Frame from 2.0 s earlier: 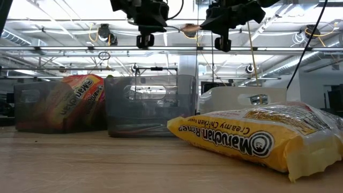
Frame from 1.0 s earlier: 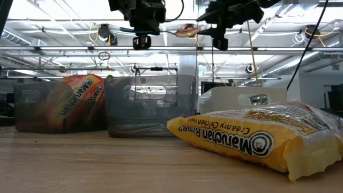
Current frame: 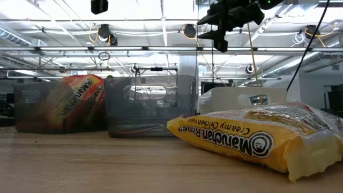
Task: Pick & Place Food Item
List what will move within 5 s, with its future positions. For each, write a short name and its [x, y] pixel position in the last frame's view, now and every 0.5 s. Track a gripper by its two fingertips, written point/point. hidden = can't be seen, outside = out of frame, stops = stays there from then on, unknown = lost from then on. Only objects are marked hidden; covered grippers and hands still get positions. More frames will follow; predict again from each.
iridescent metal spoon: hidden hidden hidden [150, 52] [155, 61] [154, 78] [153, 91] [155, 105] [150, 123] stops
robot's left gripper: outside [144, 15]/[144, 14] [162, 39]/[163, 38] [159, 53]/[159, 52] [165, 64]/[165, 63] [161, 84]/[161, 83] [156, 94]/[157, 94] [158, 101]/[162, 99] [158, 97]/[167, 90] [158, 16]/[161, 7] outside
robot's right gripper: [198, 24]/[198, 36] [197, 29]/[198, 40] [199, 32]/[201, 42] [201, 30]/[202, 39] [202, 36]/[203, 45] [217, 36]/[219, 46] [222, 35]/[223, 45] [222, 35]/[223, 45] [222, 35]/[223, 45] [223, 37]/[224, 47] [224, 46]/[225, 57]

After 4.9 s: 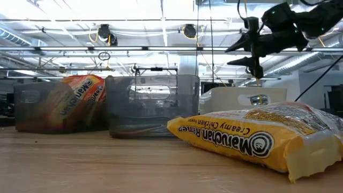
robot's left gripper: outside outside outside outside outside outside outside [146, 12]/outside [141, 37]/[144, 20] [137, 44]/[142, 31] [142, 61]/[146, 51]
robot's right gripper: [225, 51]/[227, 61] [225, 11]/[223, 23] outside outside outside outside outside [176, 13]/[177, 25] [174, 33]/[174, 42] [169, 34]/[167, 45] [165, 36]/[165, 46]

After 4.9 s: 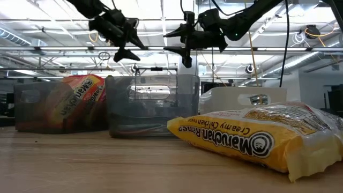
robot's left gripper: [141, 59]/[145, 47] [137, 79]/[142, 72] [136, 95]/[140, 92] [134, 102]/[139, 99] [133, 105]/[136, 104] [150, 82]/[155, 79] [161, 59]/[165, 53] [164, 56]/[166, 53] [166, 54]/[168, 51] [168, 52]/[170, 49] [178, 24]/[179, 17]
robot's right gripper: [165, 37]/[165, 47] [170, 35]/[171, 44] [168, 33]/[170, 43] [167, 32]/[169, 42] [168, 33]/[169, 43] [175, 31]/[178, 40] [193, 40]/[197, 47] [199, 35]/[202, 44] stops

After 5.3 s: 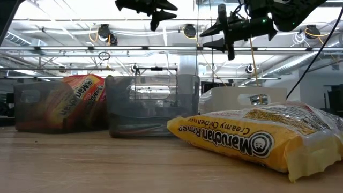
robot's left gripper: [176, 15]/[176, 8] [176, 12]/[176, 5] [175, 11]/[175, 4] [170, 5]/outside [154, 9]/[153, 1] [135, 22]/[135, 14] [120, 52]/[122, 46] [117, 52]/[118, 45] [136, 36]/[137, 28] [146, 20]/[146, 11] [147, 6]/outside
robot's right gripper: [200, 37]/[203, 45] [200, 37]/[203, 45] [200, 37]/[203, 45] [200, 37]/[203, 45] [200, 38]/[203, 46] [200, 34]/[202, 42] [198, 30]/[200, 39] [199, 24]/[199, 34] [247, 33]/[245, 44] [316, 75]/[309, 85] [318, 104]/[312, 109]

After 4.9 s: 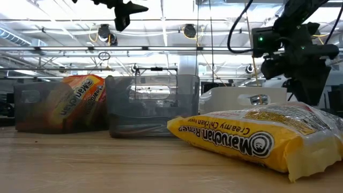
iridescent metal spoon: hidden hidden hidden hidden hidden hidden hidden [333, 92] [335, 53] hidden [174, 27]
robot's left gripper: [147, 9]/outside [147, 2]/outside [148, 4]/outside [148, 5]/outside [148, 6]/outside [147, 7]/outside [147, 7]/outside [147, 7]/outside [146, 8]/outside [143, 12]/[142, 2] [147, 5]/outside
robot's right gripper: [316, 102]/[311, 108] [330, 112]/[323, 118] [339, 109]/[330, 115] [339, 111]/[329, 116] outside/[339, 125] outside outside [322, 83]/[322, 83] [324, 48]/[324, 48] [252, 1]/[252, 1] [206, 34]/[206, 34]

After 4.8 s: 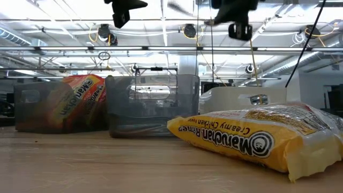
iridescent metal spoon: [190, 14] [150, 46] [144, 35] [144, 33] [144, 31] [144, 31] [144, 33] [145, 34] [153, 27] [161, 24] [168, 50]
robot's left gripper: [146, 4]/outside [147, 5]/outside [147, 23]/[147, 11] [158, 34]/[159, 21] [162, 30]/[163, 18] [156, 38]/[157, 27] [154, 37]/[154, 34] [153, 36]/[153, 35] [163, 28]/[163, 28] [173, 20]/[173, 19] [182, 50]/[182, 49]
robot's right gripper: [217, 18]/[217, 18] [185, 45]/[185, 45] [176, 38]/[176, 38] [175, 33]/[175, 33] [178, 34]/[178, 34] [175, 28]/[175, 28] [175, 29]/[175, 29] [175, 28]/[175, 28] [176, 17]/[178, 32] [206, 11]/[208, 23] [222, 19]/[222, 35]

